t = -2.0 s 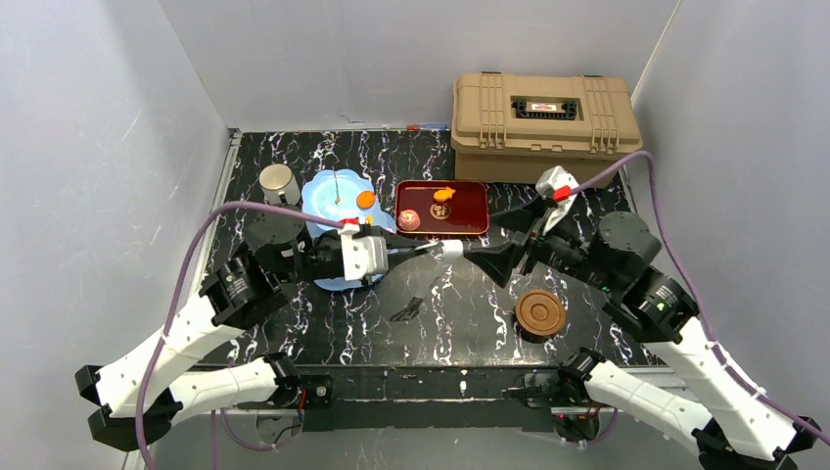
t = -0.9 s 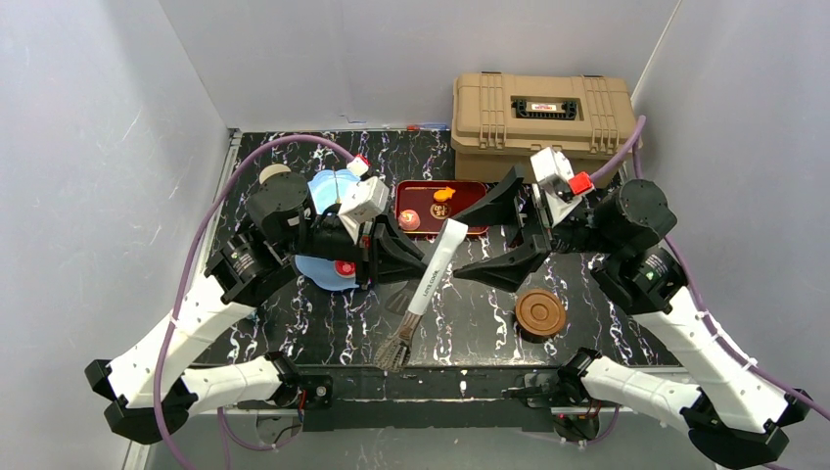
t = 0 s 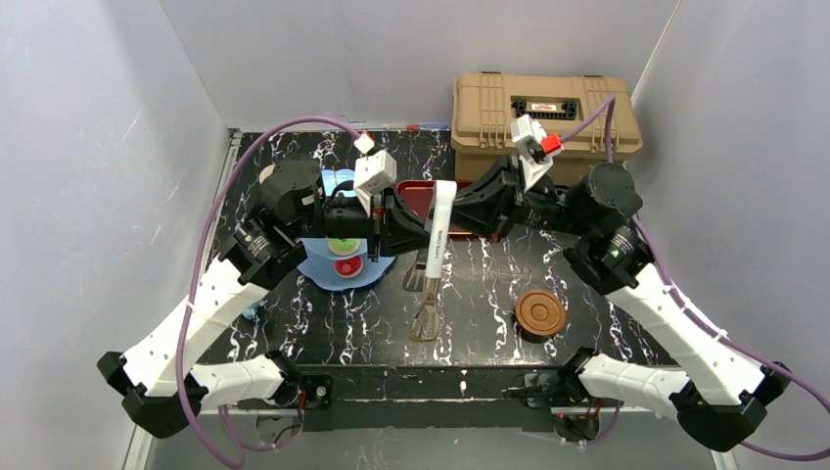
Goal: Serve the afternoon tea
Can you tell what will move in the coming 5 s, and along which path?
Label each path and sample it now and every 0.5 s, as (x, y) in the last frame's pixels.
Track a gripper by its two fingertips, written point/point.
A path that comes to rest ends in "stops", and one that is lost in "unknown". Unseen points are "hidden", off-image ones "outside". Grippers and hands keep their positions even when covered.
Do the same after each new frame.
metal tongs with white handle: (432, 256) (430, 235) (428, 214) (424, 203) (424, 200) (425, 199) (425, 198) (424, 200) (425, 203) (437, 202) (426, 199)
robot's left gripper: (441, 241)/(441, 242) (396, 178)/(422, 221) (411, 202)/(430, 245) (419, 209)/(428, 221) (411, 201)/(415, 206) (420, 207)/(424, 213) (422, 210)/(425, 216) (419, 209)/(423, 215) (411, 185)/(431, 229) (375, 144)/(410, 185) (263, 107)/(311, 126)
robot's right gripper: (427, 209)/(427, 209) (444, 191)/(444, 191) (445, 175)/(445, 175) (447, 170)/(447, 170) (430, 180)/(458, 174) (425, 212)/(447, 195) (414, 200)/(437, 187) (410, 191)/(429, 185) (418, 189)/(433, 187) (433, 190)/(453, 186) (419, 193)/(438, 186)

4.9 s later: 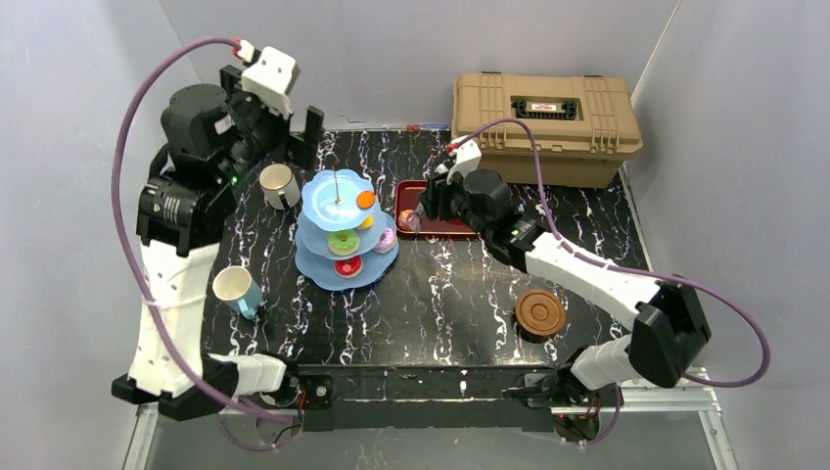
metal tongs with white handle: (427, 199) (420, 199) (415, 200) (411, 203) (411, 204) (415, 192) (400, 157) (376, 134) (352, 143) (345, 150) (346, 150)
pink toy cake: (409, 219) (409, 219) (410, 219) (412, 220) (412, 221) (413, 208) (386, 174) (354, 152) (334, 164) (329, 173) (331, 176)
robot's left gripper: (274, 106)/(322, 128) (217, 152)/(262, 154) (222, 159)/(266, 160) stops
robot's right gripper: (420, 193)/(439, 187) (417, 188)/(436, 182) (410, 186)/(429, 179) (407, 190)/(426, 183) (405, 194)/(422, 186) (408, 187)/(425, 179) (403, 124)/(422, 115) (361, 131)/(378, 121) (340, 134)/(357, 125) (337, 142)/(353, 132) (336, 142)/(356, 131)

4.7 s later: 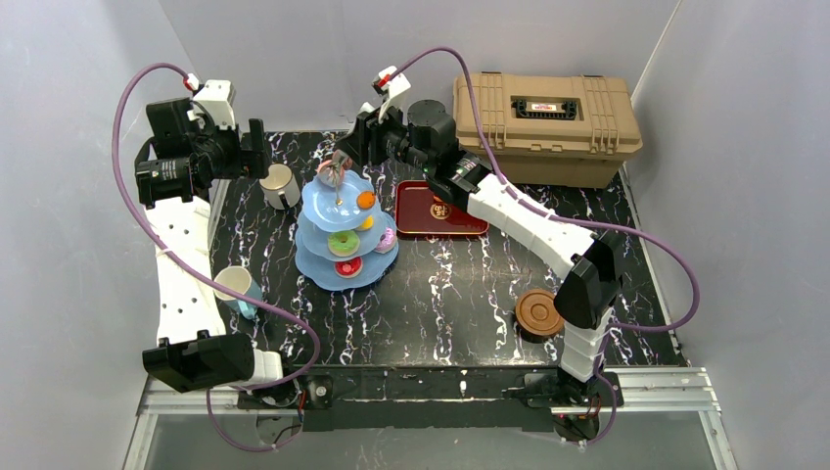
metal tongs with white handle: (346, 149) (345, 150) (362, 143) (390, 131) (407, 149) (446, 183) stops
robot's right gripper: (337, 141)/(354, 131) (336, 143)/(356, 132) (343, 134)/(362, 125) (381, 123)/(401, 117) (398, 133)/(417, 128) (441, 173)/(460, 170) (444, 165)/(464, 164) (447, 169)/(465, 171) (446, 170)/(466, 173) (444, 168)/(463, 171) (441, 163)/(458, 167)

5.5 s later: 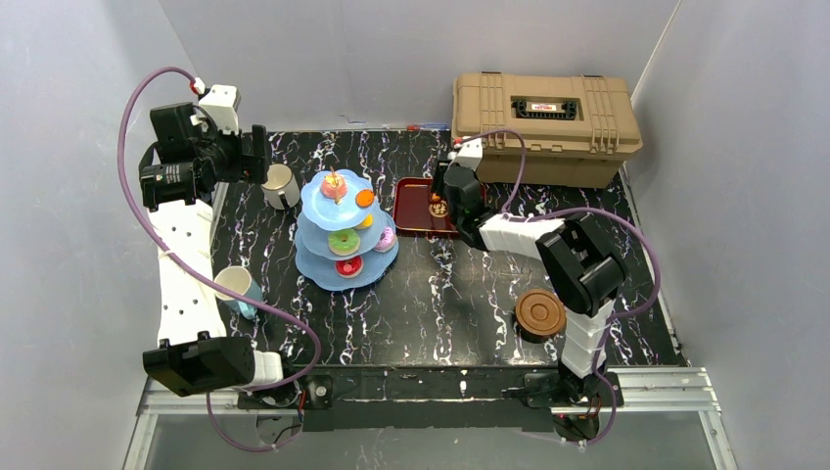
metal tongs with white handle: (440, 186) (432, 196) (416, 204) (397, 227) (367, 267) (337, 278) (341, 266) (379, 261) (419, 233) (446, 187) (437, 200)
orange fish-shaped pastry: (436, 197) (424, 208) (401, 216) (378, 240) (354, 283) (332, 290) (323, 274) stops
robot's left gripper: (224, 162)/(266, 165) (224, 162)/(267, 165) (225, 161)/(268, 164) (227, 161)/(269, 164) (227, 163)/(269, 165) (224, 164)/(267, 166) (225, 165)/(267, 167) (230, 171)/(271, 173) (248, 174)/(286, 178) stops
robot's right gripper: (438, 169)/(456, 170) (437, 171)/(454, 170) (423, 174)/(442, 171) (391, 219)/(409, 212) (351, 268)/(367, 256) (317, 271)/(333, 258) (316, 265)/(332, 253) (336, 274)/(352, 261) (431, 210)/(448, 206) (430, 181)/(445, 175) (426, 192)/(439, 184)

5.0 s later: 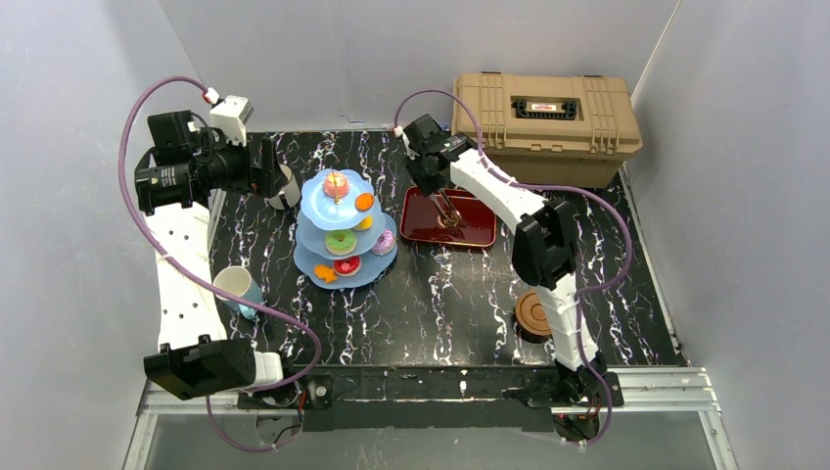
metal tongs with white handle: (437, 199) (435, 216) (426, 222) (427, 222) (431, 219) (432, 218) (432, 218) (435, 217) (436, 216) stops
pink toy cake: (336, 186) (336, 186) (336, 186) (336, 186) (336, 186) (337, 186) (339, 185) (343, 181) (348, 166) (351, 153) (354, 143)
orange fish-shaped pastry: (326, 274) (326, 274) (326, 274) (326, 274) (326, 274) (326, 274) (326, 274) (326, 270) (326, 252) (326, 235) (326, 223)
blue three-tier cake stand: (345, 231) (345, 231) (345, 231) (345, 231) (345, 231) (345, 231) (345, 231) (346, 228) (349, 212) (351, 198) (353, 188)
robot's left gripper: (249, 173)/(286, 179) (246, 173)/(284, 179) (246, 173)/(284, 179) (245, 172)/(283, 178) (280, 174)/(312, 182) (312, 170)/(344, 183) (336, 175)/(343, 177) (344, 174)/(344, 174) (348, 159)/(348, 159) (351, 141)/(351, 141) (353, 129)/(358, 132)
robot's right gripper: (426, 192)/(439, 184) (421, 216)/(430, 205) (416, 221)/(435, 194) (434, 217)/(458, 196) (430, 275)/(442, 269) (410, 265)/(425, 259) (410, 261)/(425, 257) (428, 254)/(445, 253) (454, 241)/(472, 242) (476, 247)/(499, 252) (516, 244)/(549, 263)

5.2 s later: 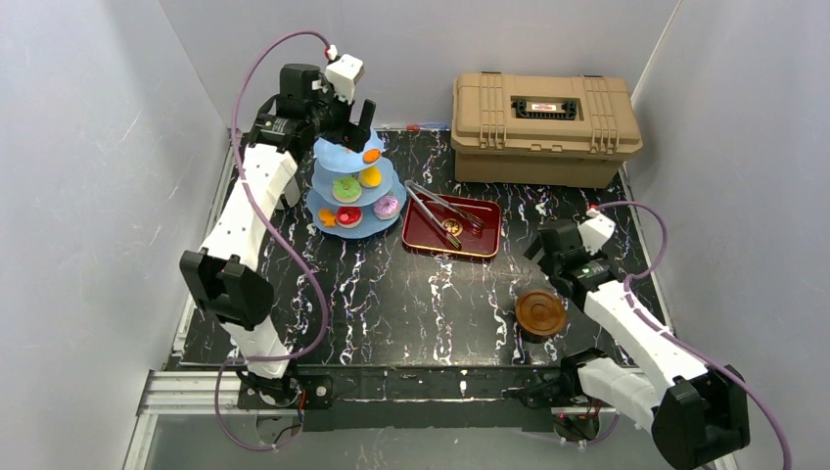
stack of round wooden coasters: (539, 314) (537, 314) (523, 315) (496, 328) (495, 328) (495, 328) (459, 304) (446, 295) (440, 291) (435, 292) (429, 292)
robot's left gripper: (336, 119)/(370, 135) (327, 117)/(363, 135) (322, 109)/(359, 129) (322, 111)/(359, 131) (319, 112)/(356, 133) (319, 112)/(356, 133) (318, 112)/(356, 134) (312, 116)/(351, 139) (309, 120)/(348, 143) stops
robot's right gripper: (538, 249)/(570, 272) (539, 282)/(566, 309) (524, 271)/(543, 301) (508, 283)/(533, 310) (513, 310)/(540, 338) (492, 320)/(515, 348) (455, 297)/(482, 317) (449, 285)/(482, 297) (437, 278)/(471, 285) (421, 281)/(455, 286) (399, 284)/(433, 287)

